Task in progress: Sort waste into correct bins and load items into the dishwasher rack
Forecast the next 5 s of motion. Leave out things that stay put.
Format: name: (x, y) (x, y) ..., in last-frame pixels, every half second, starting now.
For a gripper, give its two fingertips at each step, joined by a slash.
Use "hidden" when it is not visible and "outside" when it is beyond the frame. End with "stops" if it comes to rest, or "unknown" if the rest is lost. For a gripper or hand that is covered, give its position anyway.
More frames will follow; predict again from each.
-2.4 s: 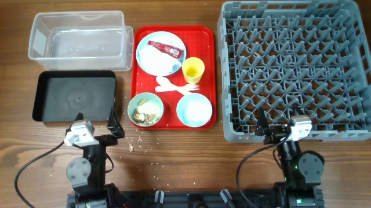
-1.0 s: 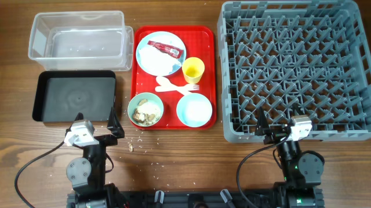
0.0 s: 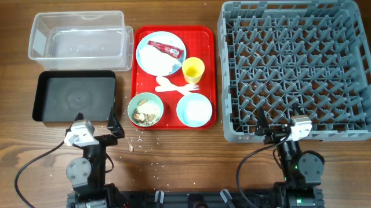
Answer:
red wrapper: (165, 49) (165, 49) (165, 49) (165, 49) (165, 49) (165, 49) (166, 51) (148, 43) (103, 17) (103, 24) (104, 31)
crumpled white napkin: (158, 60) (158, 60) (158, 60) (158, 60) (158, 60) (158, 60) (159, 60) (140, 46) (93, 10) (94, 22) (94, 35)
robot's left gripper: (82, 113)/(112, 109) (82, 113)/(112, 109) (82, 113)/(112, 109) (79, 94)/(112, 94) (119, 45)/(147, 43) (153, 43)/(173, 36) (153, 57)/(171, 48) (160, 55)/(160, 55) (95, 22)/(95, 22) (105, 32)/(126, 21) (179, 64)/(197, 71)
robot's right gripper: (261, 108)/(292, 104) (261, 108)/(292, 104) (261, 107)/(293, 101) (260, 82)/(295, 68) (248, 63)/(277, 50) (246, 66)/(274, 55) (244, 68)/(271, 60) (244, 68)/(270, 61) stops

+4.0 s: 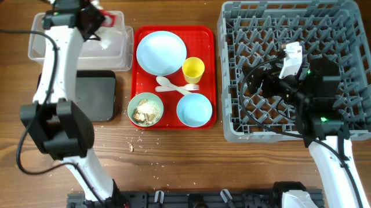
red wrapper: (103, 17) (103, 24) (104, 31) (104, 37) (104, 37) (104, 37) hidden hidden hidden hidden (104, 37)
crumpled white napkin: (93, 10) (94, 22) (94, 35) (95, 45) stops
yellow cup: (193, 70) (193, 70) (193, 70) (194, 70) (195, 48) (211, 46) (227, 67) (238, 95) (246, 119) (245, 122) (245, 122)
robot's left gripper: (95, 22)/(95, 22) (105, 32)/(126, 21) (179, 64)/(197, 71) (182, 68)/(189, 70) (188, 48)/(188, 48) (201, 46)/(201, 46) (210, 53)/(210, 48) (156, 39)/(170, 35) (146, 43)/(162, 40) (144, 48)/(160, 44) (153, 100)/(168, 99)
robot's right gripper: (244, 68)/(270, 61) (244, 68)/(270, 61) (243, 70)/(269, 63) (243, 70)/(269, 63) (234, 61)/(254, 50) (218, 60)/(226, 45) (218, 57)/(223, 47) (249, 84)/(266, 89) (240, 112)/(259, 114) (229, 69)/(259, 73) (231, 55)/(262, 58)

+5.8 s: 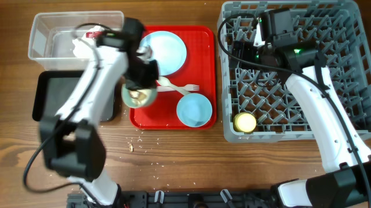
green bowl: (139, 92) (116, 86) (93, 79) (76, 74) (111, 75) (155, 86) (151, 99) (150, 99) (152, 102) (160, 87) (249, 16)
rice and food scraps: (140, 94) (119, 96) (99, 97) (82, 98) stops
robot's left gripper: (157, 88)/(158, 88) (89, 74)/(89, 74) (77, 66)/(77, 66) (66, 66)/(66, 66) (83, 62)/(83, 62) (175, 81)/(175, 81) (158, 91)/(167, 90) (90, 72)/(105, 59) (90, 72)/(106, 59) (90, 73)/(107, 59) (88, 67)/(106, 53)
robot's right gripper: (231, 55)/(262, 57) (231, 55)/(262, 57) (231, 55)/(261, 57) (231, 55)/(262, 57) (231, 55)/(262, 56) (228, 54)/(259, 55) (210, 54)/(237, 53) (157, 95)/(170, 85) (164, 95)/(168, 89) (167, 88)/(167, 87) outside

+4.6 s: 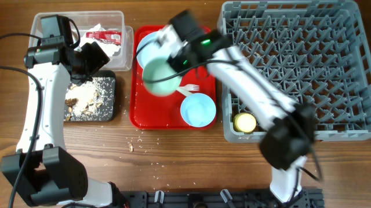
green bowl: (162, 76) (271, 1) (252, 22) (237, 38) stops
light blue bowl: (198, 110) (198, 110) (198, 110) (198, 110) (196, 110) (223, 85) (269, 50) (263, 58) (253, 72) (243, 85) (243, 85)
robot's left gripper: (89, 73)/(107, 58) (88, 66)/(105, 52) (88, 66)/(105, 51) (87, 66)/(106, 51) stops
robot's right gripper: (175, 60)/(176, 60) outside (254, 12)/(256, 10) (219, 30)/(233, 10) (197, 104)/(210, 94) (217, 74)/(217, 74) (281, 56)/(282, 56) (275, 47)/(275, 47) (238, 67)/(251, 56) (178, 28)/(198, 24) (179, 62)/(183, 62)

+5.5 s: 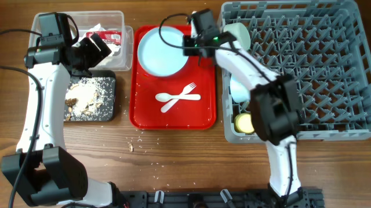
light blue plate: (163, 51) (205, 46) (246, 42) (272, 39) stops
white plastic spoon: (177, 97) (177, 97) (177, 97) (177, 97) (177, 97) (179, 96) (184, 94) (184, 98) (187, 100) (190, 102) (217, 100)
robot's right gripper: (187, 44)/(187, 44) outside (294, 12)/(294, 12) (232, 19)/(262, 8) (175, 97)/(189, 82) (183, 104)/(191, 91) (191, 100)/(193, 98) (188, 65)/(198, 57) (183, 102)/(190, 93) (188, 101)/(188, 100) (194, 75)/(195, 75)

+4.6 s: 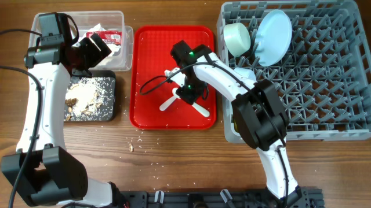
white plastic spoon: (191, 102) (223, 100) (256, 97) stops
white plastic fork: (177, 96) (177, 96) (177, 96) (177, 96) (177, 96) (176, 95) (174, 92) (171, 90) (169, 89) stops
robot's right gripper: (189, 102)/(190, 102) (215, 64)/(216, 63) (264, 80)/(274, 80) (179, 61)/(193, 52) (183, 94)/(195, 88) (188, 75)/(197, 71) (176, 77)/(188, 77) (170, 78)/(179, 79) (169, 71)/(178, 71) (162, 70)/(171, 67) (167, 67)/(185, 56)

